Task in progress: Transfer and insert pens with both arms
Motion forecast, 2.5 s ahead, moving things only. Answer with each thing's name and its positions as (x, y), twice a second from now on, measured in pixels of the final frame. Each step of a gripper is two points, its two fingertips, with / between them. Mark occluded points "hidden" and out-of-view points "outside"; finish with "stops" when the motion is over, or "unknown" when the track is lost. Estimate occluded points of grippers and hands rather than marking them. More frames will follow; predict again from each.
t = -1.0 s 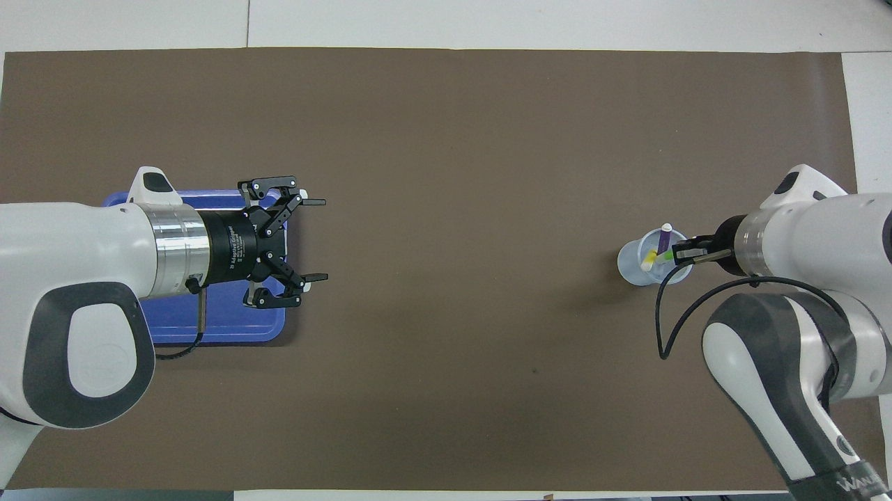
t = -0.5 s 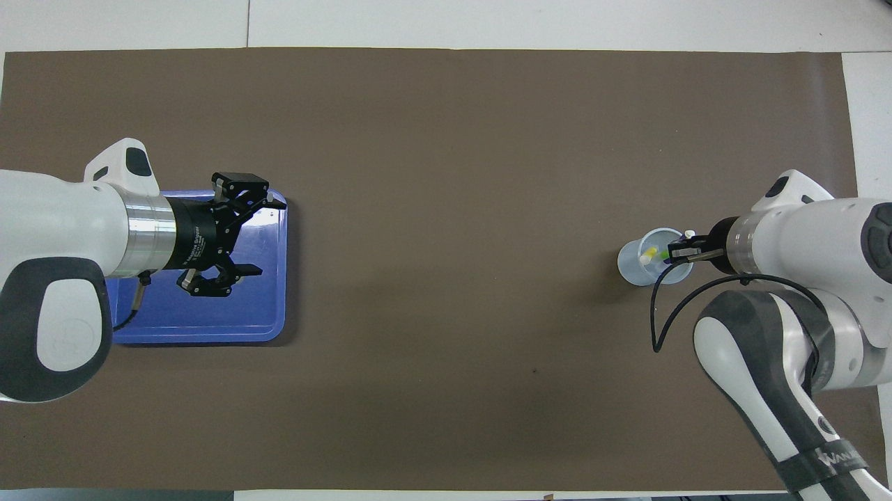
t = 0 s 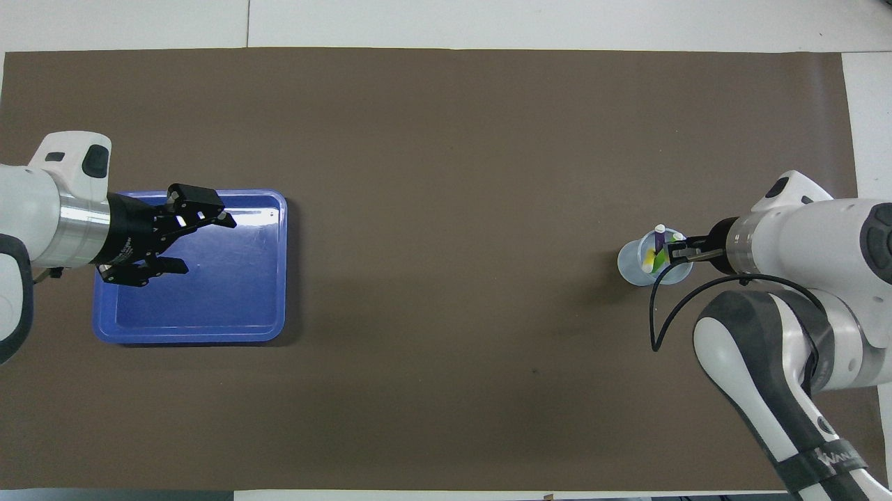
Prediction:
robot's left gripper: (202, 230)/(150, 262) (159, 245)/(87, 254) (155, 262)/(77, 262) (150, 228)/(72, 229) (147, 232)/(69, 233) (137, 231)/(57, 233)
robot's right gripper: (706, 243)/(663, 249) (742, 227)/(682, 236) (827, 201)/(753, 210) (846, 220)/(769, 228) (859, 232)/(781, 237) (852, 232)/(774, 238)

